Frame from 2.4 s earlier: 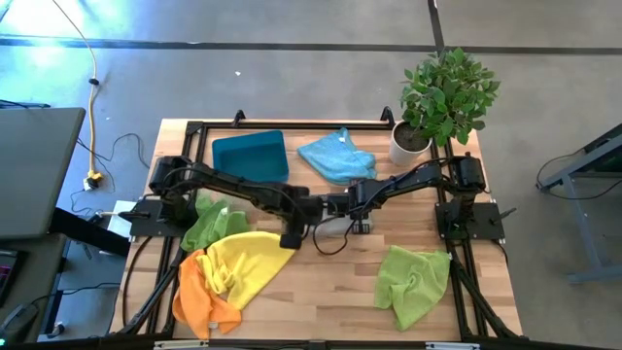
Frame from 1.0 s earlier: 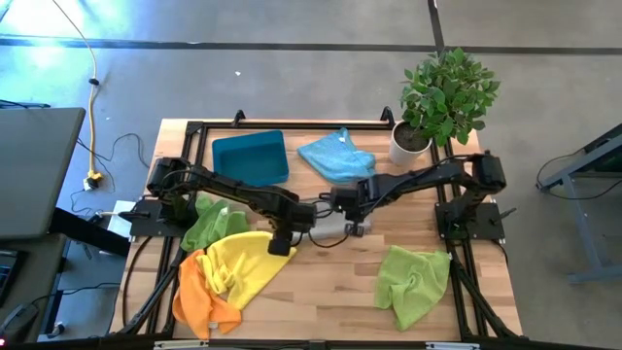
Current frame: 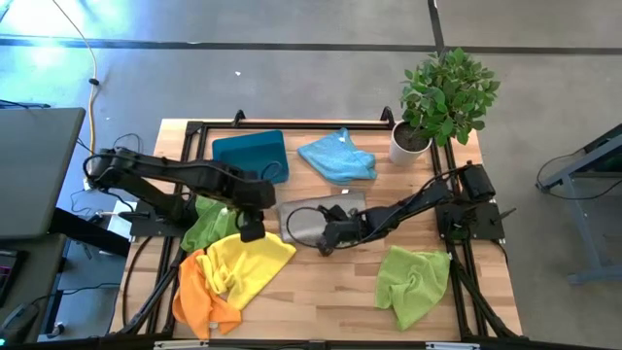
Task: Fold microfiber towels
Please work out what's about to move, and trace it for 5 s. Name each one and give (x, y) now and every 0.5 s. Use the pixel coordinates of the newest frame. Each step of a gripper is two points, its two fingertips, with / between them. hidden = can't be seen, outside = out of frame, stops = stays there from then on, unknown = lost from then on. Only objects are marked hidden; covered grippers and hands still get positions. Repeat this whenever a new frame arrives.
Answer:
gray microfiber towel: (322, 217) (329, 227) (343, 238) (350, 242) (351, 242) (351, 242) (350, 243) (350, 244) (340, 249) stops
robot's left gripper: (263, 209)/(264, 217) (261, 212)/(263, 220) (261, 225)/(262, 233) (290, 237)/(287, 245) (303, 260)/(298, 267) (315, 264)/(310, 270) (313, 256)/(308, 262) (309, 261)/(304, 267) (306, 278)/(304, 285) (312, 282)/(311, 290) (311, 289)/(308, 296)
robot's right gripper: (324, 233)/(327, 230) (336, 247)/(337, 242) (360, 261)/(360, 255) (342, 272)/(343, 266) (330, 289)/(331, 279) (327, 292)/(328, 281) (326, 292)/(327, 281) (330, 290)/(330, 279) (332, 301)/(332, 289) (335, 307)/(335, 296) (339, 299)/(339, 289)

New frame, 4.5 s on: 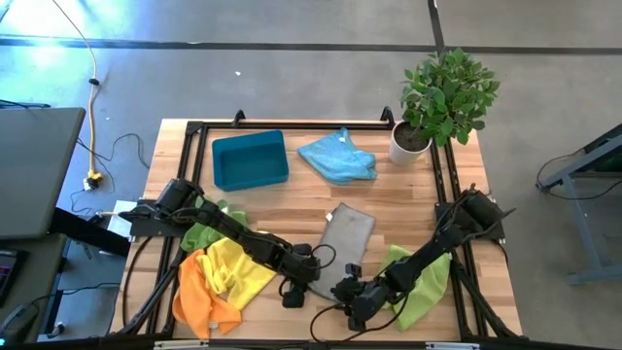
gray microfiber towel: (341, 252) (339, 250) (337, 249) (335, 250) (326, 256) (325, 245) (325, 232) (325, 223) (325, 215) (326, 210) (326, 206)
robot's left gripper: (312, 282)/(311, 290) (311, 289)/(308, 296) (312, 286)/(308, 294) (310, 291)/(309, 292) (300, 301)/(300, 302) (306, 283)/(306, 283) (313, 237)/(313, 237) (315, 215)/(315, 215) (315, 201)/(315, 202) (315, 190)/(315, 191) (312, 184)/(312, 185)
robot's right gripper: (335, 307)/(335, 296) (339, 299)/(339, 289) (339, 296)/(339, 291) (339, 295)/(339, 295) (333, 305)/(333, 305) (337, 286)/(337, 286) (341, 242)/(341, 242) (342, 222)/(342, 222) (344, 209)/(344, 209) (344, 194)/(344, 194) (339, 189)/(340, 186)

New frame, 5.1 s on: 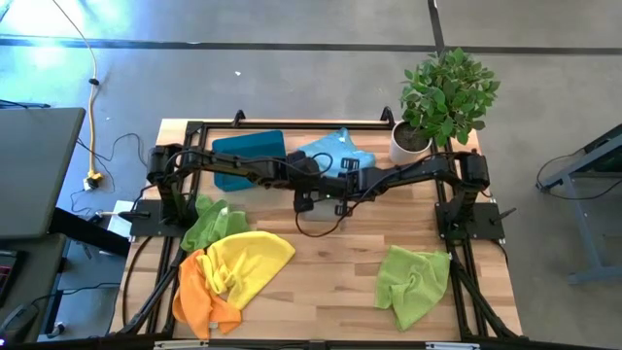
gray microfiber towel: (326, 205) (326, 204) (324, 205) (322, 207) (315, 214) (310, 216) stops
robot's left gripper: (312, 183)/(312, 184) (309, 184)/(309, 189) (305, 169)/(307, 178) (305, 200)/(306, 209) (298, 217)/(298, 224) (296, 225)/(297, 232) (304, 225)/(305, 232) (304, 212)/(309, 223) (286, 203)/(292, 213) (271, 213)/(279, 221) (280, 207)/(287, 215)
robot's right gripper: (340, 187)/(340, 182) (346, 187)/(348, 180) (334, 199)/(337, 193) (345, 212)/(348, 206) (326, 219)/(329, 213) (352, 199)/(356, 194) (362, 199)/(366, 194) (346, 202)/(350, 199) (337, 202)/(341, 199) (354, 207)/(358, 203) (370, 207)/(374, 203)

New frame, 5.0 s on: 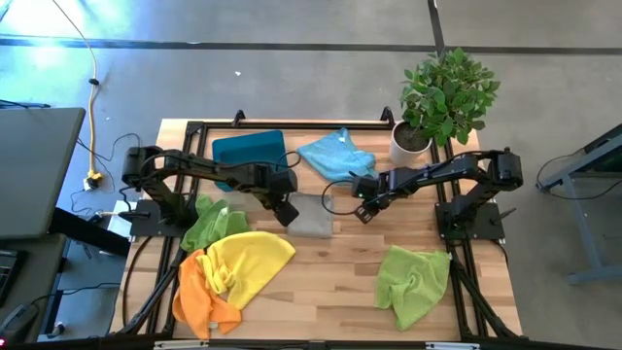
gray microfiber towel: (310, 216) (310, 216) (310, 216) (310, 216) (311, 216) (311, 214) (306, 219) (283, 201) (260, 174) (254, 161) (252, 153)
robot's left gripper: (280, 207)/(287, 215) (284, 207)/(291, 214) (286, 210)/(292, 218) (289, 205)/(297, 213) (292, 210)/(301, 219) (296, 210)/(300, 216) (298, 218)/(298, 218) (268, 194)/(268, 194) (253, 161)/(253, 161) (250, 144)/(250, 145) (252, 147)/(252, 147)

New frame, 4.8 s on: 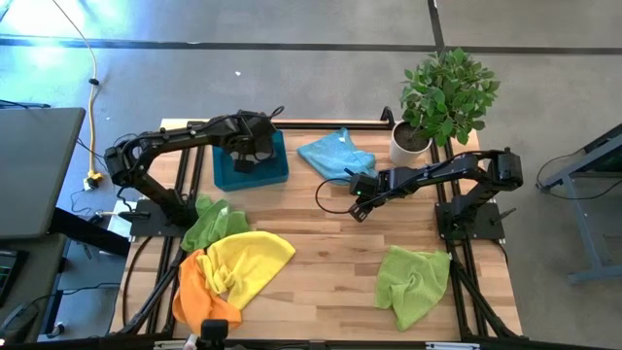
yellow microfiber towel: (244, 265) (244, 265) (244, 265) (244, 265) (244, 265) (244, 265) (249, 265) (254, 265) (260, 265) (263, 264) (265, 264)
robot's left gripper: (251, 144)/(251, 145) (252, 153)/(252, 153) (252, 159)/(252, 160) (253, 154)/(253, 157) (248, 136)/(250, 147) (259, 192)/(262, 202) (255, 247)/(259, 256) (253, 270)/(255, 280) (293, 270)/(296, 280) (317, 277)/(319, 287) (288, 288)/(291, 298)
robot's right gripper: (360, 205)/(364, 200) (360, 205)/(364, 200) (360, 205)/(364, 200) (360, 205)/(364, 200) (360, 204)/(364, 200) (360, 204)/(364, 200) (357, 204)/(362, 199) (353, 203)/(357, 199) (349, 202)/(353, 198) (349, 202)/(353, 198) (340, 196)/(345, 193)

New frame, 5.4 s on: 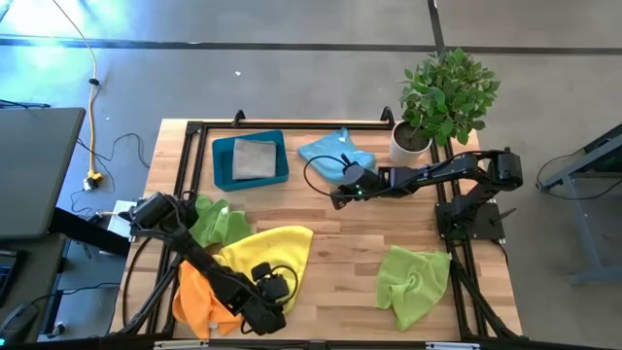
yellow microfiber towel: (267, 264) (268, 268) (269, 270) (269, 271) (268, 272) (269, 273) (281, 268) (295, 268) (308, 268) (314, 267) (314, 267)
robot's left gripper: (285, 292)/(288, 302) (284, 302)/(285, 313) (283, 304)/(285, 314) (283, 305)/(285, 315) (283, 307)/(285, 317) (284, 306)/(286, 317) (291, 301)/(292, 312) (308, 295)/(309, 306) (301, 293)/(301, 304) (295, 308)/(292, 319) (293, 310)/(291, 321)
robot's right gripper: (334, 193)/(338, 191) (320, 231)/(320, 224) (317, 247)/(315, 240) (317, 249)/(314, 243) (307, 250)/(305, 244) (312, 249)/(312, 249) (341, 239)/(341, 239) (376, 269)/(376, 269) (354, 291)/(354, 291) (350, 285)/(350, 284) (349, 284)/(349, 284)

